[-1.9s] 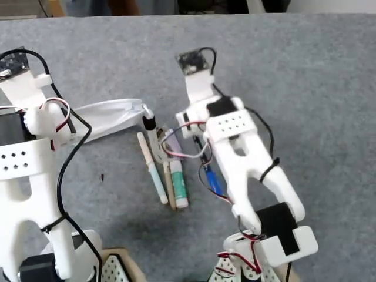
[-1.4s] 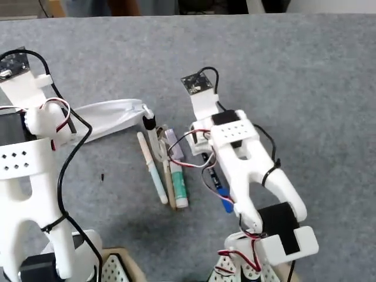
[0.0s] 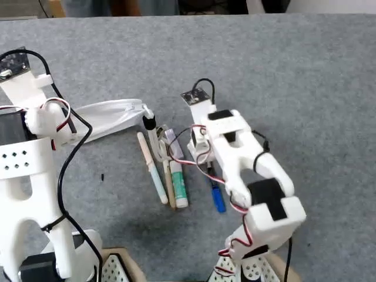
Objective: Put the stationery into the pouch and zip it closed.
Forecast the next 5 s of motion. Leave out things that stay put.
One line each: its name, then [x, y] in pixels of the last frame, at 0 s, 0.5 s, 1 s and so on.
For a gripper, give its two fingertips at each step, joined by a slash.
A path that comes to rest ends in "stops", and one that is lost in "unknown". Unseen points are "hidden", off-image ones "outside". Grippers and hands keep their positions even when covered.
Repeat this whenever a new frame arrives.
blue and black marker: [212, 179] [218, 176] [217, 158] [173, 110] [118, 69] [99, 67] [102, 80] [110, 93] [118, 106] hidden [107, 123]
right gripper: [203, 163]/[215, 159] [209, 159]/[216, 157] [207, 139]/[215, 137] [162, 91]/[170, 86] [106, 47]/[118, 41] [85, 43]/[99, 37] [89, 60]/[102, 54] [100, 79]/[115, 71] [111, 98]/[127, 89] [108, 123]/[126, 110] [154, 100]/[174, 88]

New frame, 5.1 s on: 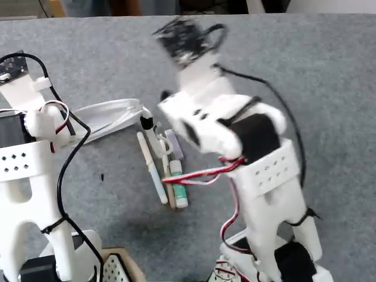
purple eraser: [174, 145] [174, 145] [174, 145] [174, 145] [174, 145] [174, 145] [178, 138] [183, 121] [163, 93] [131, 85] [109, 82]
right gripper: [165, 94]/[186, 83] [169, 115]/[188, 104] [172, 135]/[190, 126] [160, 145]/[177, 136] [161, 145]/[176, 138] [164, 144]/[177, 137] [169, 134]/[181, 129] [174, 115]/[186, 110] [150, 86]/[164, 77] [113, 76]/[127, 64] [90, 72]/[103, 61]

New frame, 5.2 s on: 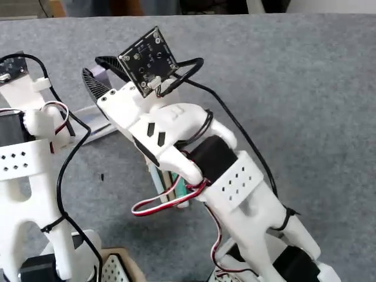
white mesh zipper pouch: [102, 122] [102, 122] [102, 124] [102, 125] [102, 127] [100, 126] [96, 124] [91, 122] [88, 122] [85, 121] [82, 120]
blue and black marker: [109, 125] [109, 125] [111, 127] [112, 129] hidden [109, 128] [105, 127] [98, 124] [93, 123] [89, 123] [85, 122]
purple eraser: [102, 80] [108, 90] [114, 99] [118, 107] hidden [128, 173] [126, 167] [123, 156] stops
left gripper: [65, 143]/[68, 139] [65, 143]/[68, 139] [65, 144]/[68, 140] [65, 144]/[67, 140] [65, 145]/[67, 141] [63, 145]/[66, 141] [59, 144]/[62, 140] [54, 143]/[56, 139] [51, 143]/[54, 139] [49, 143]/[51, 139] [46, 143]/[49, 139]
right gripper: [85, 70]/[98, 60] [93, 80]/[105, 71] [97, 91]/[109, 82] [99, 104]/[112, 94] [90, 126]/[102, 115] [90, 120]/[102, 111] [108, 130]/[121, 121] [136, 164]/[149, 153] [141, 155]/[154, 146] [147, 145]/[159, 138] [150, 138]/[162, 132]

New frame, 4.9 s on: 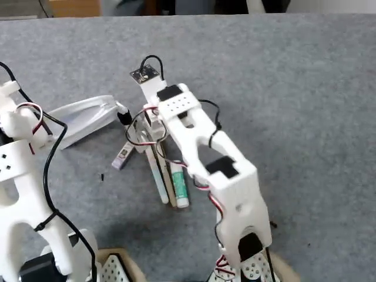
beige pen: [164, 171] [164, 171] [164, 171] [164, 172] [167, 155] [156, 108] [133, 77] [102, 78] [71, 80] hidden hidden
right gripper: [151, 138]/[163, 132] [145, 139]/[158, 133] [146, 144]/[159, 138] [150, 147]/[160, 143] [157, 127]/[165, 124] [148, 78]/[158, 73] [124, 47]/[137, 39] [90, 49]/[103, 40] [56, 52]/[69, 41] [61, 76]/[74, 66] [64, 89]/[81, 78]

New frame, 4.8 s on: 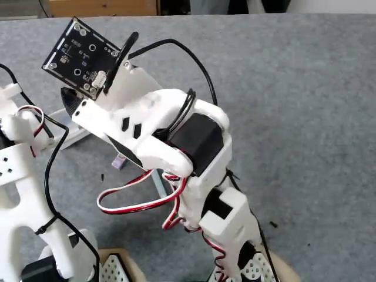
green and white glue stick: hidden hidden [179, 184] [179, 184] [179, 184] [179, 184] [179, 184] [179, 184] [179, 184] [182, 182] [182, 163]
right gripper: [64, 90]/[76, 82] [65, 88]/[87, 72] [135, 40]/[152, 28] [159, 81]/[177, 70] [184, 123]/[201, 113] [181, 149]/[197, 140] [168, 163]/[184, 155] [164, 169]/[181, 162] [165, 173]/[182, 166] [170, 173]/[185, 166] [170, 153]/[183, 147]

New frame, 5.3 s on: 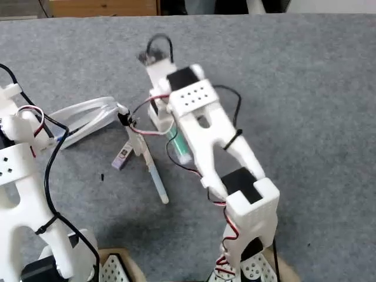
green and white glue stick: [177, 140] [162, 86] [120, 68] [81, 76] [82, 76] [73, 88] [75, 93] [79, 93] [77, 87] [75, 82] [75, 82]
right gripper: [165, 129]/[178, 123] [149, 75]/[165, 69] [106, 58]/[124, 46] [62, 68]/[83, 54] [60, 66]/[85, 53] [53, 82]/[75, 66] [55, 88]/[76, 72] [59, 88]/[80, 73] [57, 80]/[78, 66] [55, 73]/[77, 59] [54, 73]/[76, 60]

